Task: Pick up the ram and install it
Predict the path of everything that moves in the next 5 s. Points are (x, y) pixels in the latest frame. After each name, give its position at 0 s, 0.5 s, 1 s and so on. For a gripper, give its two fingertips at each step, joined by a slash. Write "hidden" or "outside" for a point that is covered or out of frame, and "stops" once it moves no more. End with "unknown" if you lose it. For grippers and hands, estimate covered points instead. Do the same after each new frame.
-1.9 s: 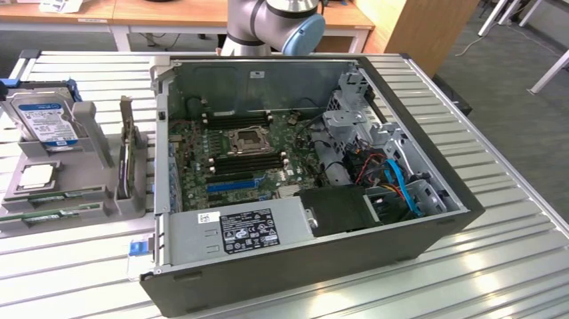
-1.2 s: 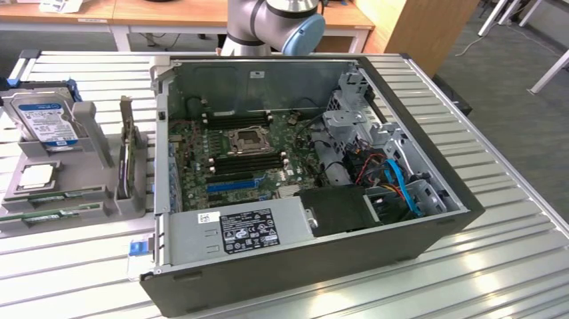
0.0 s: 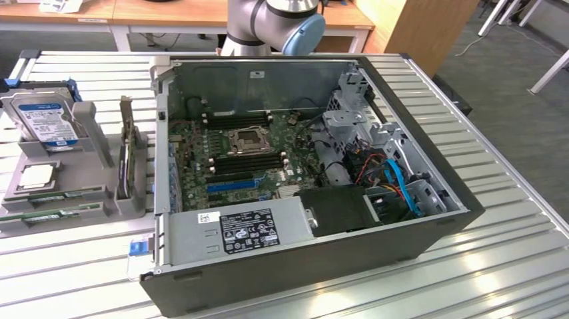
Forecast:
black two-finger gripper: (6, 87)/(3, 106) (8, 89)/(3, 107) (11, 92)/(5, 110) (14, 98)/(8, 115) (17, 103)/(12, 120) (21, 109)/(16, 126) (24, 113)/(20, 130) (28, 118)/(23, 135) (31, 122)/(27, 139) (34, 127)/(30, 144) (38, 131)/(33, 148)

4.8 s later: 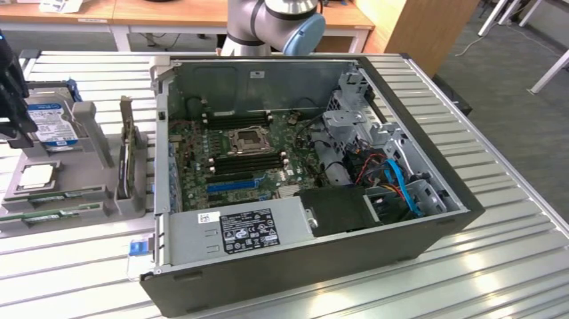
black two-finger gripper: (36, 129)/(32, 146) (40, 133)/(35, 150) (42, 136)/(38, 153) (44, 139)/(41, 156) (47, 141)/(44, 158) (49, 143)/(46, 160) (50, 145)/(48, 162) (51, 147)/(49, 164) (52, 148)/(49, 165) stops

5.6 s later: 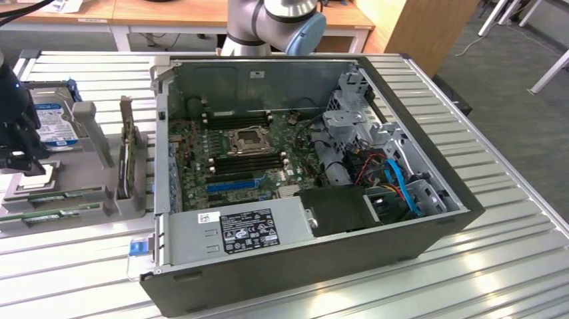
black two-finger gripper: (48, 156)/(44, 174) (46, 160)/(43, 178) (45, 164)/(42, 182) (44, 167)/(40, 185) (43, 170)/(39, 189) (41, 173)/(37, 192) (41, 176)/(36, 195) (40, 179)/(36, 197) (41, 181)/(38, 200) (43, 185)/(40, 204) (46, 188)/(42, 207)

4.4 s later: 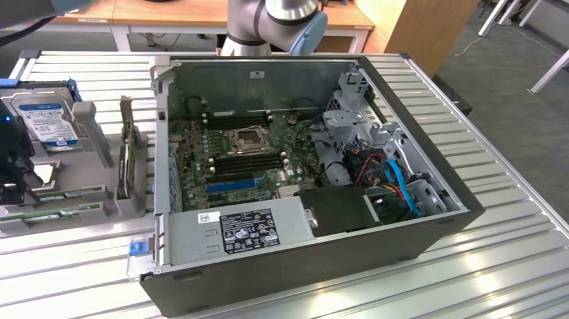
black two-finger gripper: (43, 184)/(39, 203) (45, 187)/(42, 206) (48, 190)/(44, 209) (50, 192)/(47, 211) (52, 195)/(49, 214) (54, 198)/(51, 216) (56, 200)/(53, 218) (56, 200)/(53, 219) (59, 200)/(56, 219) (64, 200)/(61, 218) (69, 199)/(66, 217)

